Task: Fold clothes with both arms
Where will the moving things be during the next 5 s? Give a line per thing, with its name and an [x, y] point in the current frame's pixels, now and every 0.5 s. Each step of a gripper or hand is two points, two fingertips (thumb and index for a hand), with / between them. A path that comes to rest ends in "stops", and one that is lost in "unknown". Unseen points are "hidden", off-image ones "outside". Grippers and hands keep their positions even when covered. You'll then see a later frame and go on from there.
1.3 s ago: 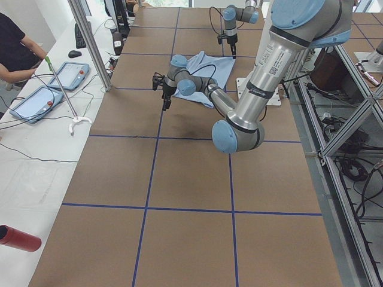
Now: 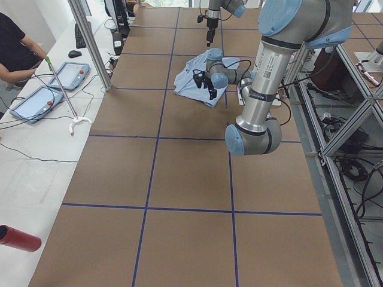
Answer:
light blue shirt: [205, 78] [205, 78] [205, 78] [205, 78] [205, 78] [204, 79] [201, 80] [198, 81] [187, 89] [178, 90] [173, 91]
robot's left gripper: [211, 100]/[205, 89] [220, 102]/[213, 94] [217, 106]/[211, 98] [217, 107]/[211, 99] [215, 106]/[212, 102] [213, 104]/[213, 104] [206, 104]/[206, 104] [184, 102]/[184, 102] [154, 106]/[154, 105] [139, 102]/[139, 102] [134, 103]/[134, 102]

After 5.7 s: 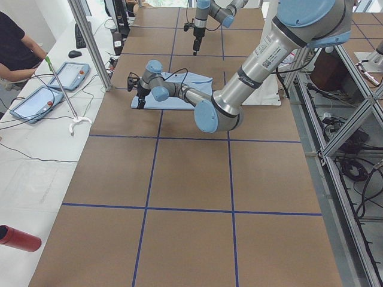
robot's left gripper: [138, 109]/[138, 97] [148, 105]/[149, 94] [151, 106]/[152, 94] [152, 107]/[153, 95] [152, 107]/[153, 95] [152, 107]/[153, 95] [153, 107]/[154, 95] stops
robot's right gripper: [195, 56]/[198, 52] [193, 69]/[194, 62] [195, 78]/[196, 70] [194, 84]/[194, 74] [193, 85]/[193, 75] [194, 84]/[194, 74] [193, 80]/[192, 70] [190, 75]/[190, 64] [189, 72]/[188, 61] [187, 71]/[185, 61] [184, 78]/[182, 68]

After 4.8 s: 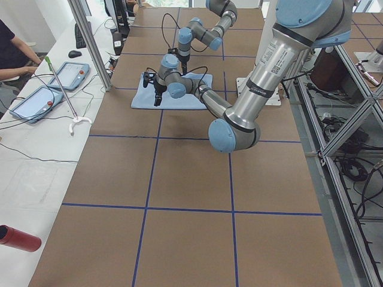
hand on the left: [35, 67]/[38, 71] [35, 67]/[38, 71] [35, 67]/[38, 71] [34, 60]/[37, 64] [31, 52]/[36, 55] [29, 45]/[35, 48] [29, 44]/[34, 48] [28, 44]/[34, 47] [26, 42]/[32, 46] [19, 36]/[25, 39] [21, 36]/[26, 39]
hand on the right: [38, 63]/[40, 66] [38, 63]/[40, 66] [38, 63]/[40, 66] [35, 57]/[37, 61] [31, 50]/[33, 55] [27, 45]/[30, 50] [27, 43]/[30, 49] [26, 42]/[29, 47] [24, 40]/[27, 45] [18, 36]/[17, 40] [19, 36]/[18, 40]
robot's right gripper: [184, 75]/[183, 65] [184, 79]/[183, 69] [185, 80]/[183, 70] [185, 80]/[184, 70] [182, 77]/[181, 67] [181, 74]/[180, 64] [178, 70]/[177, 60] [171, 75]/[170, 65] [164, 80]/[163, 70] [162, 77]/[160, 68] [159, 72]/[158, 63]

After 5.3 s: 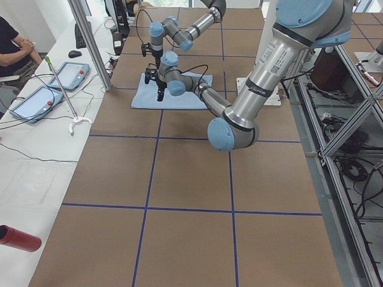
hand on the left: [28, 41]/[34, 44] [28, 42]/[34, 45] [28, 44]/[34, 47] [28, 44]/[34, 48] [29, 45]/[34, 48] [29, 45]/[34, 48] [30, 47]/[35, 50] [35, 51]/[40, 54] [39, 54]/[44, 58] stops
hand on the right: [25, 39]/[25, 44] [25, 41]/[26, 46] [25, 43]/[27, 47] [26, 44]/[28, 48] [26, 44]/[28, 48] [27, 44]/[29, 49] [27, 45]/[30, 50] [32, 50]/[35, 54] [36, 54]/[40, 59] stops
robot's left gripper: [159, 101]/[160, 88] [184, 99]/[181, 86] [209, 105]/[201, 94] [218, 107]/[209, 98] [216, 109]/[208, 101] [215, 109]/[208, 102] [215, 108]/[209, 102] [213, 107]/[210, 104] [212, 103]/[212, 103] [213, 100]/[213, 100] [213, 99]/[213, 99]
robot's right gripper: [159, 72]/[158, 62] [172, 63]/[171, 56] [187, 57]/[186, 51] [189, 58]/[188, 52] [189, 58]/[189, 52] [189, 58]/[188, 52] [189, 58]/[188, 52] [188, 58]/[188, 52] [189, 58]/[189, 52] [196, 64]/[199, 59] [205, 74]/[209, 68]

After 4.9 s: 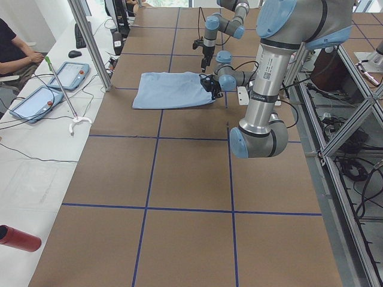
light blue shirt: [174, 90] [174, 90] [174, 90] [174, 90] [174, 90] [175, 90] [175, 90] [182, 89] [190, 88] [189, 88] [184, 89]
hand on the left: [39, 54]/[44, 58] [39, 60]/[43, 63] [38, 65]/[41, 68] [37, 69]/[40, 72] [34, 72]/[37, 75] [32, 74]/[35, 77] [27, 78]/[29, 82] [29, 76]/[31, 80] [33, 73]/[35, 77] [33, 70]/[36, 74] [32, 69]/[35, 73]
hand on the right: [36, 54]/[40, 59] [40, 53]/[43, 57] [44, 52]/[47, 55] [46, 51]/[49, 54] [47, 50]/[49, 53] [48, 50]/[50, 53] [43, 58]/[45, 61] [43, 57]/[45, 61] [45, 54]/[46, 58] [42, 56]/[44, 60] [39, 60]/[42, 63]
robot's left gripper: [213, 99]/[213, 99] [213, 99]/[213, 99] [213, 99]/[213, 98] [213, 98]/[213, 98] [213, 98]/[213, 98] [213, 97]/[213, 97] [213, 96]/[213, 96] [215, 94]/[215, 94] [228, 89]/[228, 89] [226, 88]/[226, 88] [194, 91]/[193, 91]
robot's right gripper: [204, 73]/[208, 67] [206, 77]/[211, 71] [206, 80]/[210, 73] [206, 81]/[210, 74] [206, 81]/[209, 76] [206, 80]/[207, 78] [205, 78]/[205, 78] [208, 74]/[208, 74] [218, 65]/[218, 65] [212, 66]/[212, 66] [187, 68]/[187, 68]

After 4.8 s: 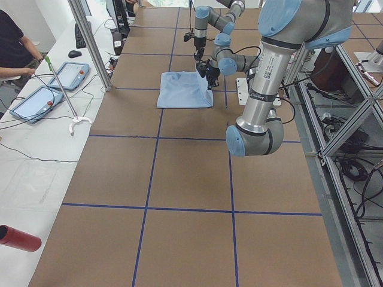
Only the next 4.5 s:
light blue shirt: [186, 89] [183, 89] [180, 89] [177, 88] stops
robot's left gripper: [210, 90]/[209, 89] [182, 93]/[182, 92] [163, 95]/[162, 94] [148, 105]/[145, 96] [147, 110]/[146, 98] [147, 113]/[147, 101] [147, 113]/[147, 100] [148, 115]/[148, 102] [141, 125]/[144, 112] [125, 165]/[136, 151]
robot's right gripper: [199, 66]/[199, 66] [179, 71]/[179, 71] [167, 72]/[168, 72] [155, 71]/[162, 67] [157, 71]/[164, 66] [173, 81]/[176, 72] [168, 85]/[170, 76] [160, 80]/[161, 71] [152, 59]/[154, 52] [164, 23]/[164, 18]

